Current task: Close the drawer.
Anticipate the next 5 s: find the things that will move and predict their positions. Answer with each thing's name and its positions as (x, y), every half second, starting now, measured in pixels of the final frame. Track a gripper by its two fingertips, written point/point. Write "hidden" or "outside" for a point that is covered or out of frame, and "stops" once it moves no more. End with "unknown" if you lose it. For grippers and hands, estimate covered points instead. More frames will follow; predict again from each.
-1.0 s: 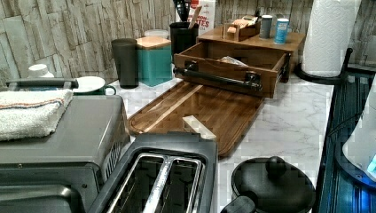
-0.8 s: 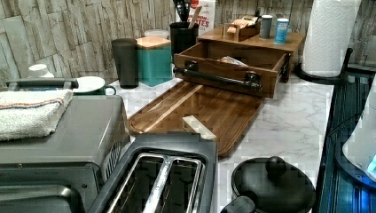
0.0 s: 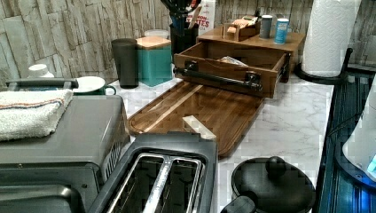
wooden drawer with black handle: (231, 67) (231, 67) (231, 67) (231, 67) (232, 66) (234, 65) (236, 63) (244, 56) (247, 52) stops
black robot gripper: (180, 36)/(183, 35) (177, 59)/(181, 58) (187, 87)/(191, 86) (190, 92)/(193, 91) (195, 94)/(199, 93) (205, 91)/(209, 90) (216, 88)/(219, 86) (221, 74)/(225, 73) (226, 67)/(229, 66) stops

